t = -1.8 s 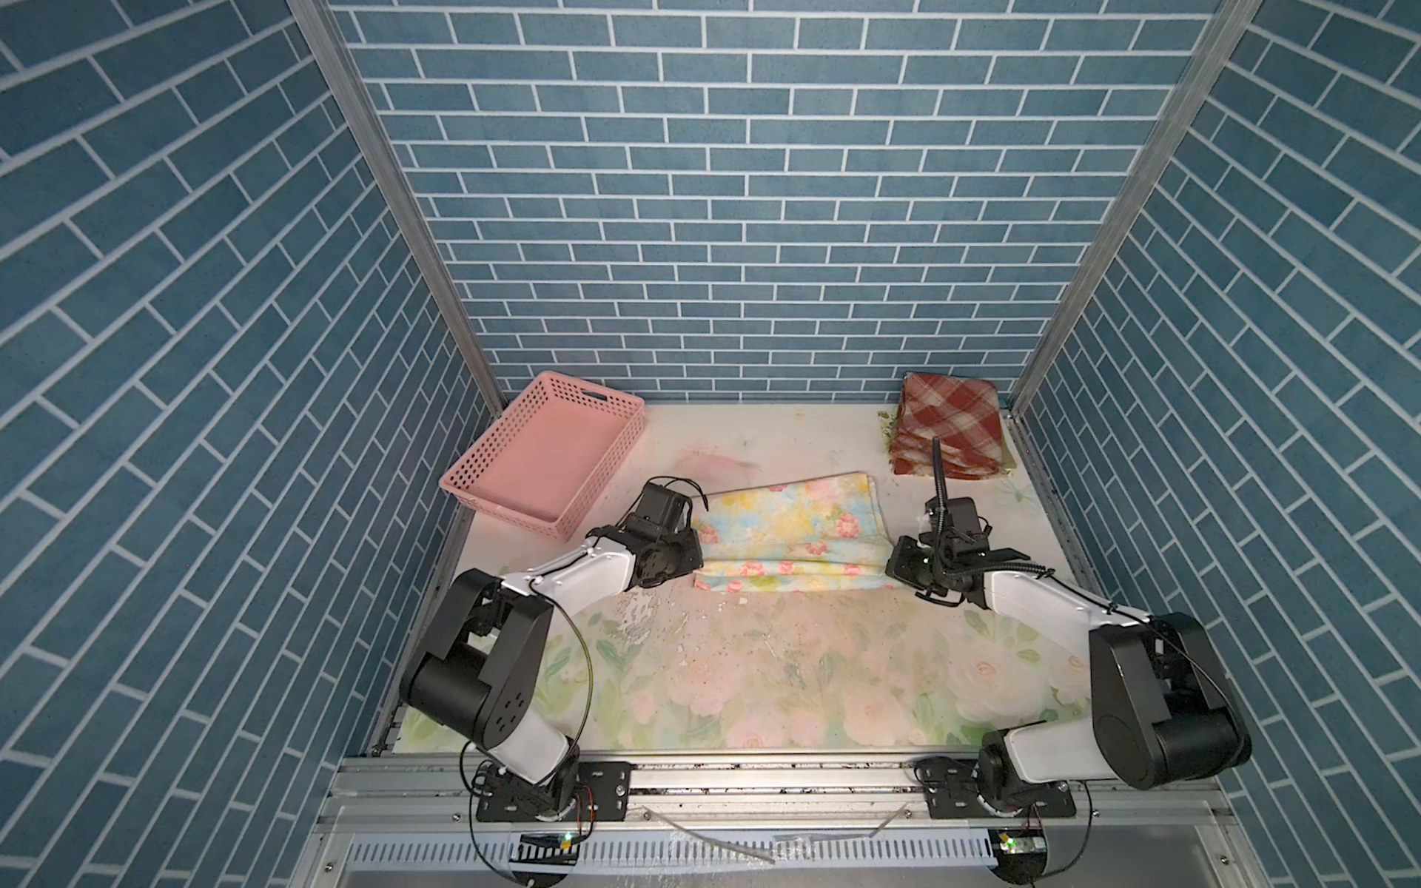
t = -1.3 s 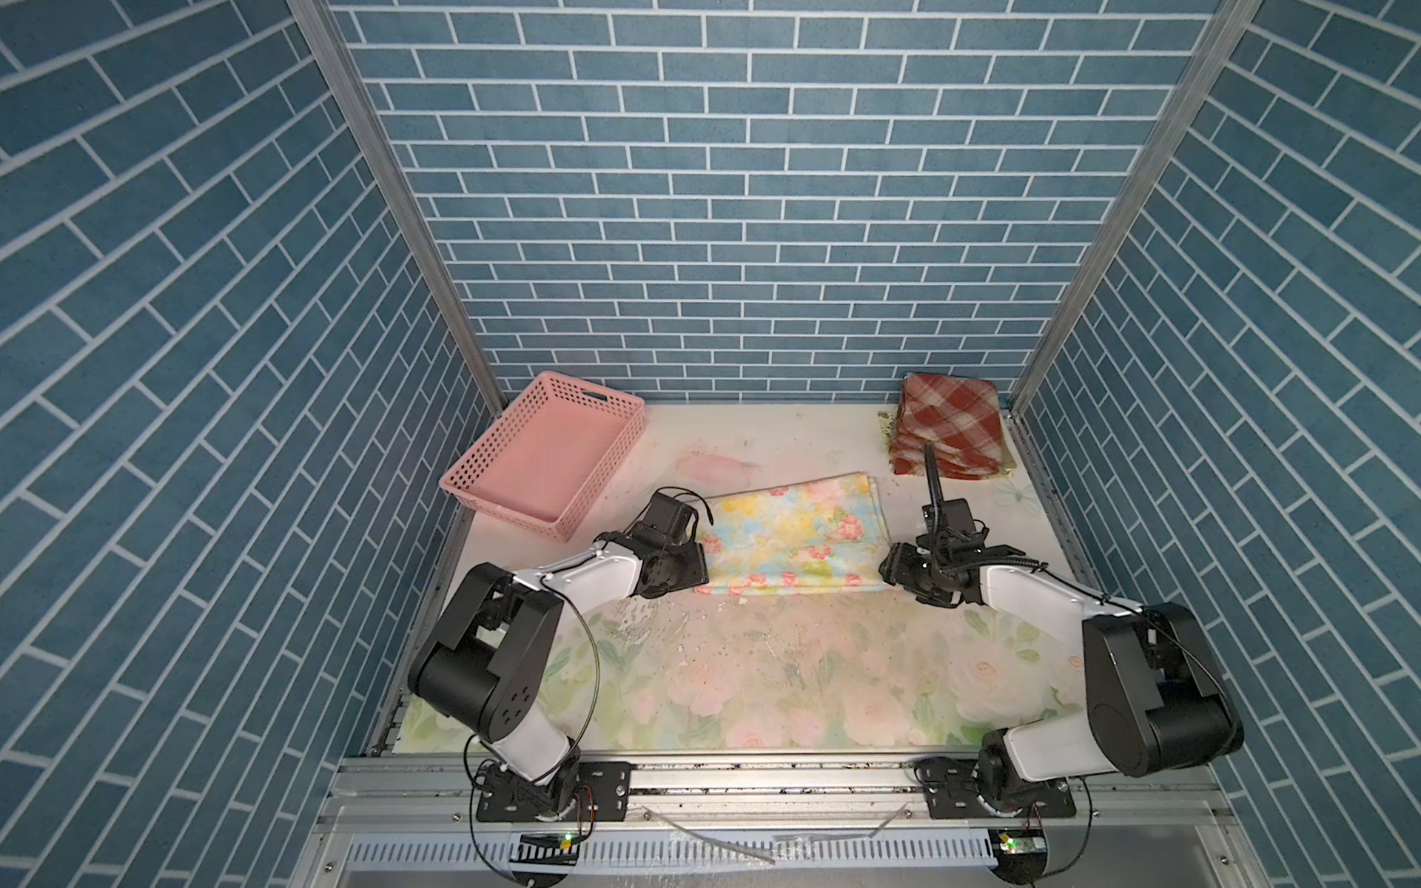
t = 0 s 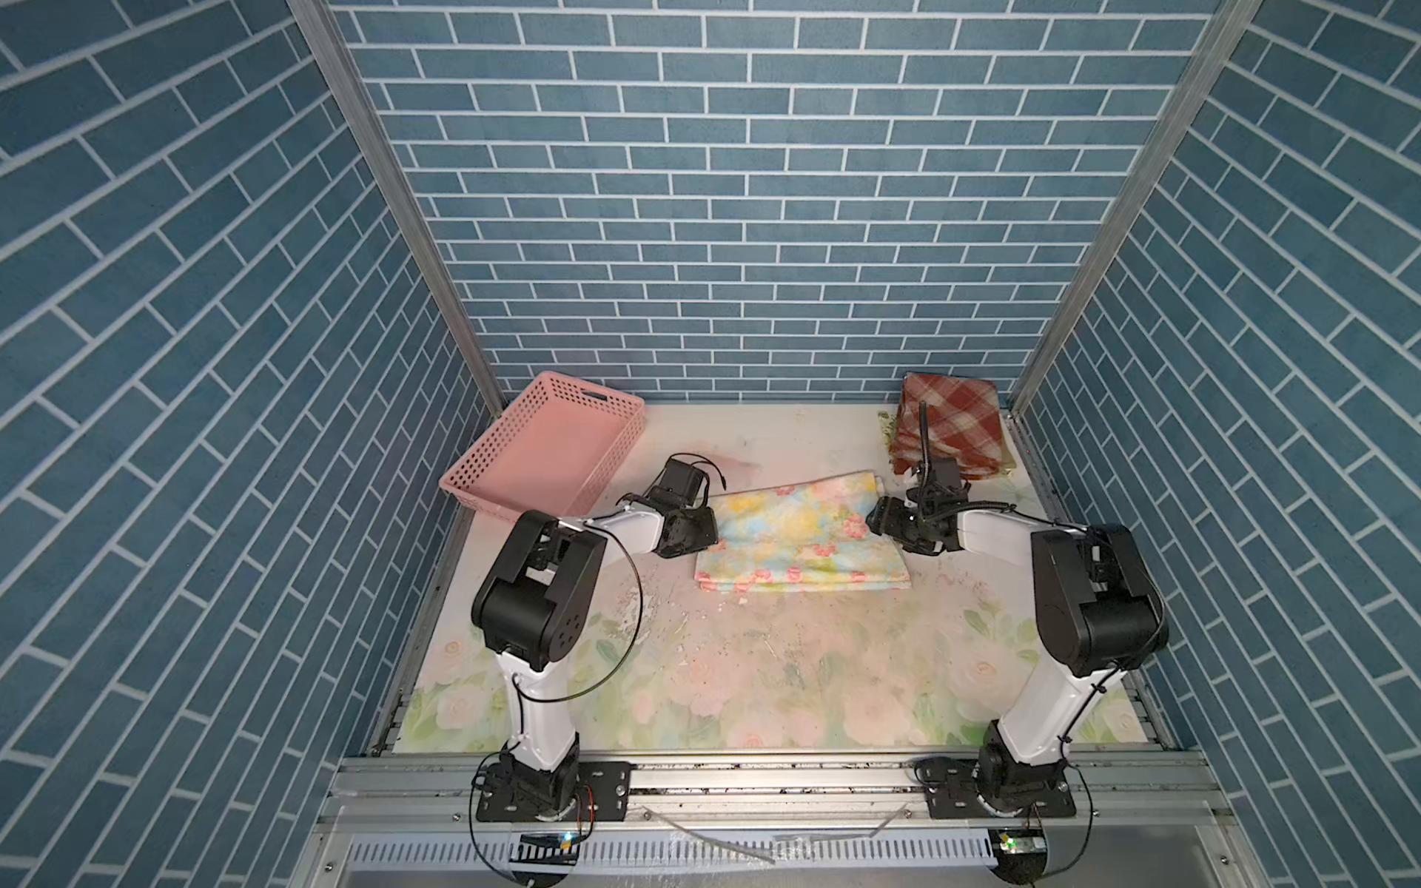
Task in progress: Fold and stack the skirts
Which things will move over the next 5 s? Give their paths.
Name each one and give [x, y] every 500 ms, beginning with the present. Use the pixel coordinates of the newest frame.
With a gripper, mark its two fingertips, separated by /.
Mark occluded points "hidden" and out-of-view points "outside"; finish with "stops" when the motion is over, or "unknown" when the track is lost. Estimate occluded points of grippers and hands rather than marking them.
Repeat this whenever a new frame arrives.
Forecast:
pastel floral skirt: [802, 535] [770, 535] [767, 537] [781, 540] stops
robot's left gripper: [704, 539]/[706, 538] [679, 508]/[681, 508] [718, 473]/[720, 474] [775, 506]/[776, 507] [805, 519]/[806, 520] [828, 523]/[829, 523] [825, 532]/[832, 534] [818, 506]/[857, 510] [724, 494]/[764, 496] [740, 527]/[780, 543] [784, 547]/[820, 561]
robot's right gripper: [868, 520]/[898, 532] [859, 520]/[886, 531] [833, 533]/[841, 538] [826, 536]/[828, 538] [827, 535]/[828, 537] [827, 533]/[828, 534] [836, 539]/[843, 549] [857, 541]/[872, 559] [837, 517]/[867, 536] [827, 505]/[848, 516] [837, 507]/[847, 512]

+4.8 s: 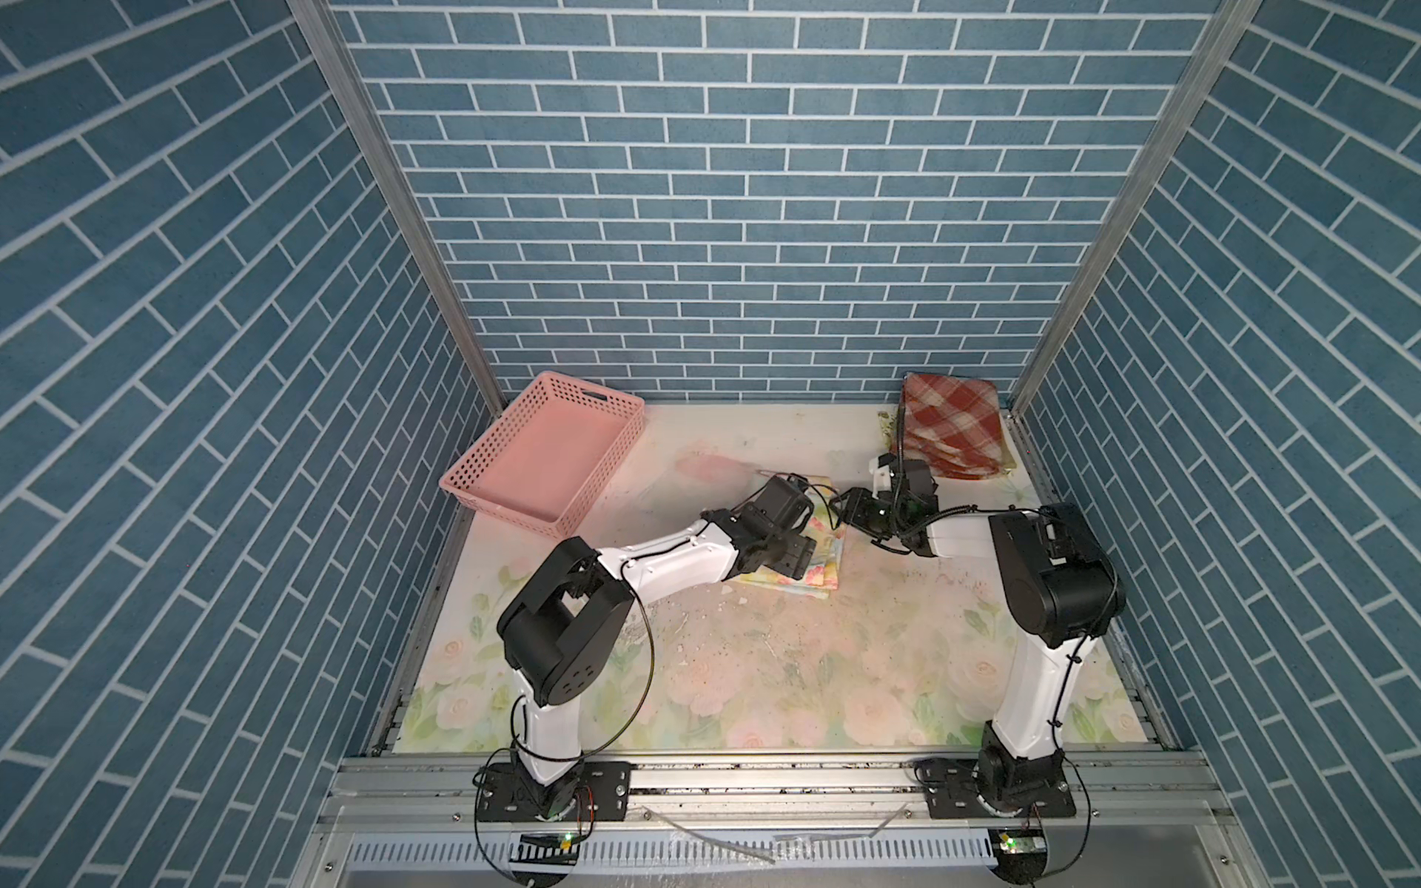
robot's left gripper: [767, 536]/[805, 553] [784, 563]/[818, 573] [785, 535]/[824, 547] [754, 539]/[792, 549] [743, 537]/[781, 544] [739, 537]/[776, 543] stops
robot's right gripper: [831, 504]/[847, 512] [838, 507]/[848, 513] [833, 500]/[867, 504] [818, 478]/[846, 463] [802, 498]/[822, 474] [804, 510]/[819, 482] [805, 511]/[820, 478] [803, 502]/[818, 467] [804, 503]/[826, 475] [817, 495]/[848, 480] [822, 494]/[823, 493]

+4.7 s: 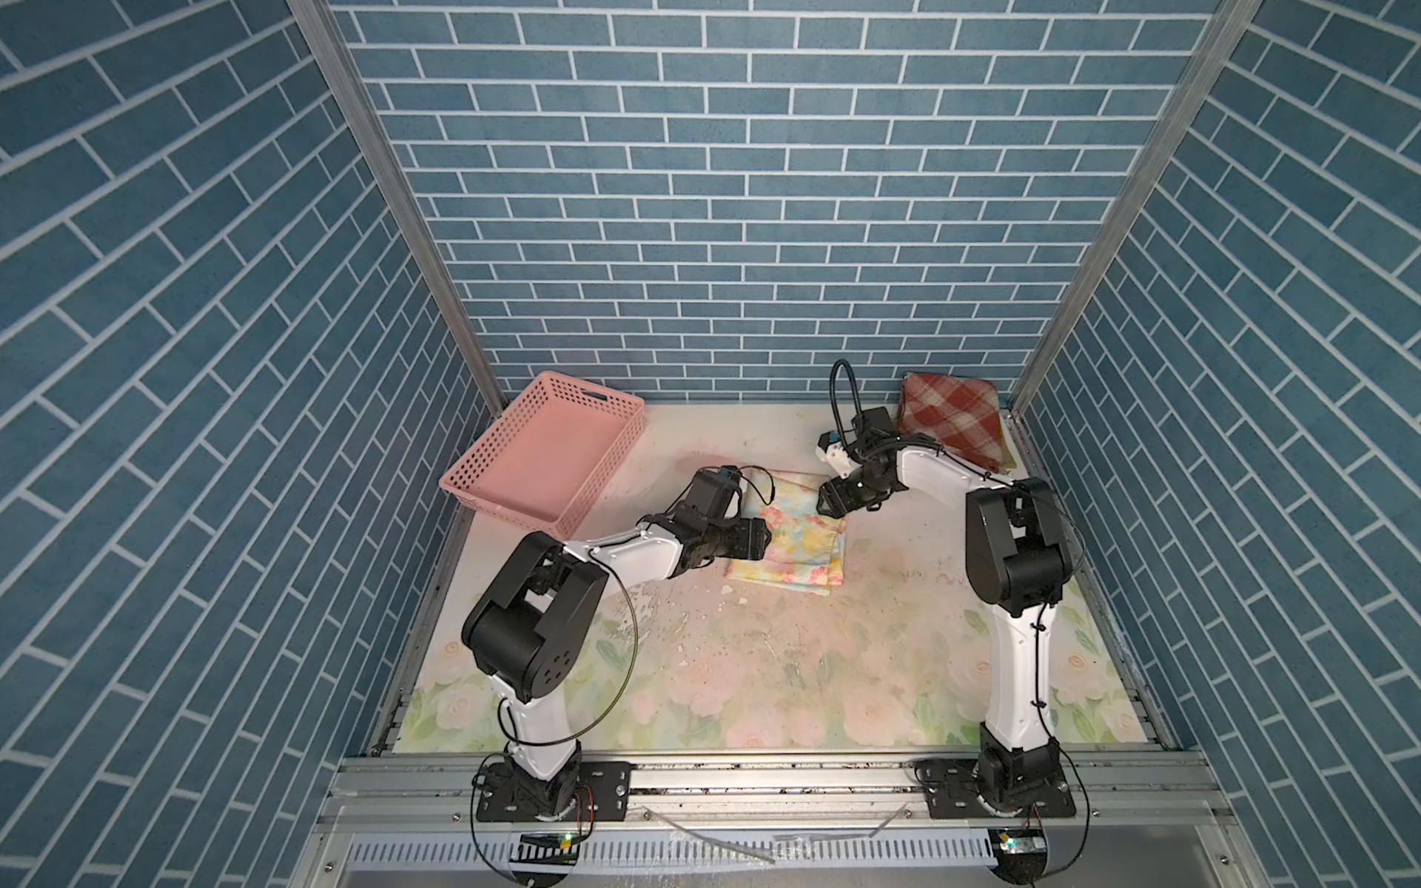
pastel floral skirt: [791, 533] [791, 531] [791, 531] [791, 531] [791, 533] [791, 533] [791, 535] [787, 538] [786, 531] [840, 499] [891, 460]
robot's left gripper: [735, 534]/[770, 537] [735, 532]/[770, 536] [734, 527]/[769, 531] [736, 482]/[772, 489] [771, 479]/[802, 499] [761, 481]/[793, 498] [765, 486]/[796, 501] [765, 488]/[796, 501] [751, 478]/[786, 487] [734, 437]/[771, 442] [744, 437]/[779, 441]
robot's right gripper: [818, 509]/[843, 497] [820, 491]/[821, 490] [816, 481]/[817, 481] [816, 478]/[842, 473] [831, 461]/[860, 466] [822, 470]/[849, 478] [801, 476]/[827, 484] [796, 484]/[808, 487] [801, 487]/[804, 487] [847, 436]/[849, 436] [921, 389]/[923, 389]

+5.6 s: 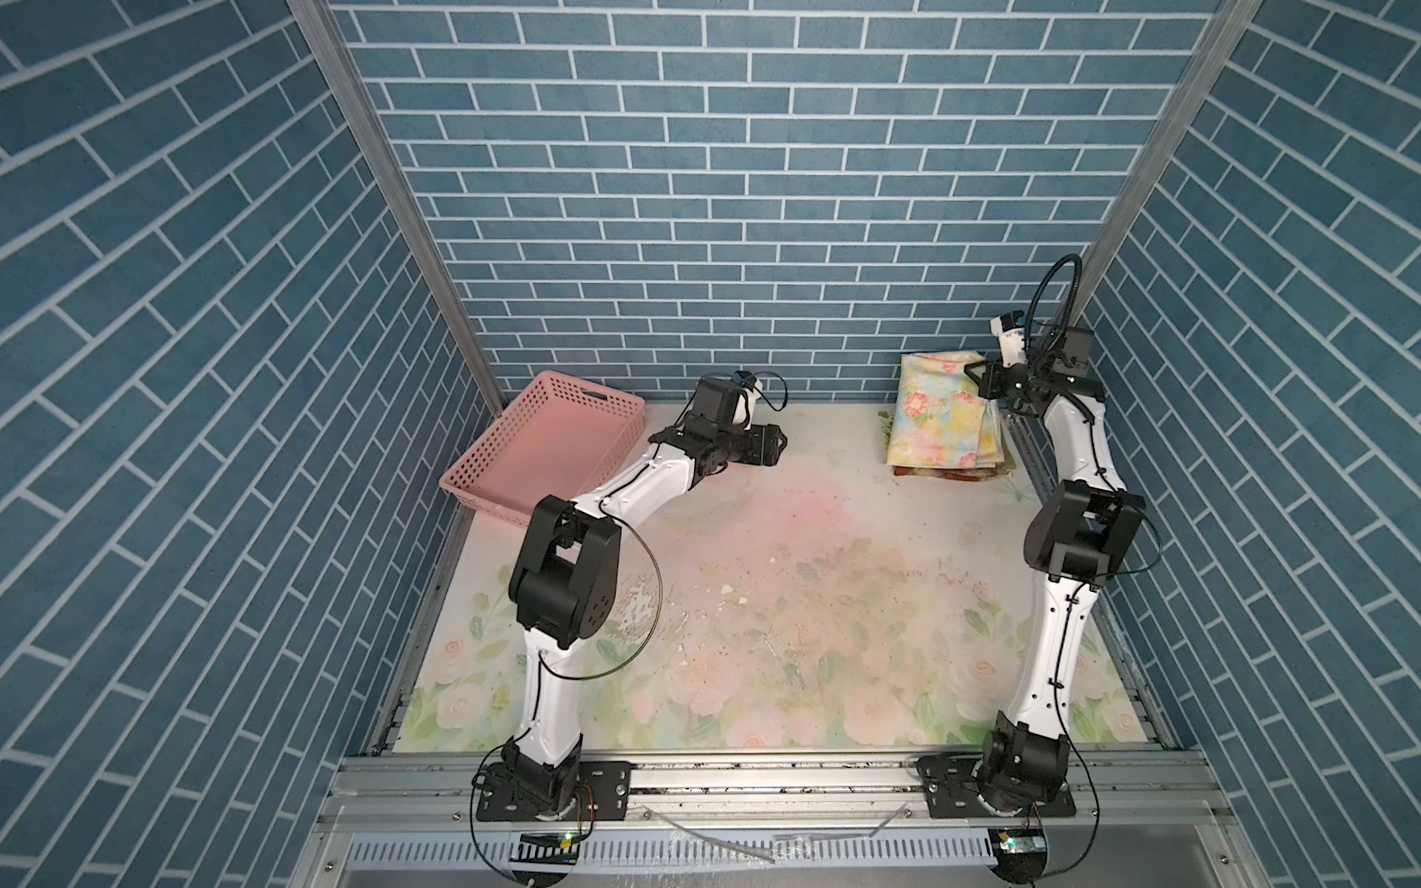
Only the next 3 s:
robot's left gripper: [752, 437]/[787, 442] [743, 434]/[787, 441] [621, 431]/[682, 428] [561, 500]/[621, 499] [564, 532]/[619, 539] [550, 524]/[605, 523] [550, 522]/[606, 521]
robot's right gripper: [963, 367]/[965, 367] [968, 356]/[1003, 354] [980, 358]/[1044, 358] [970, 491]/[1031, 496] [955, 533]/[1011, 543] [951, 527]/[1005, 536] [948, 526]/[1002, 534]

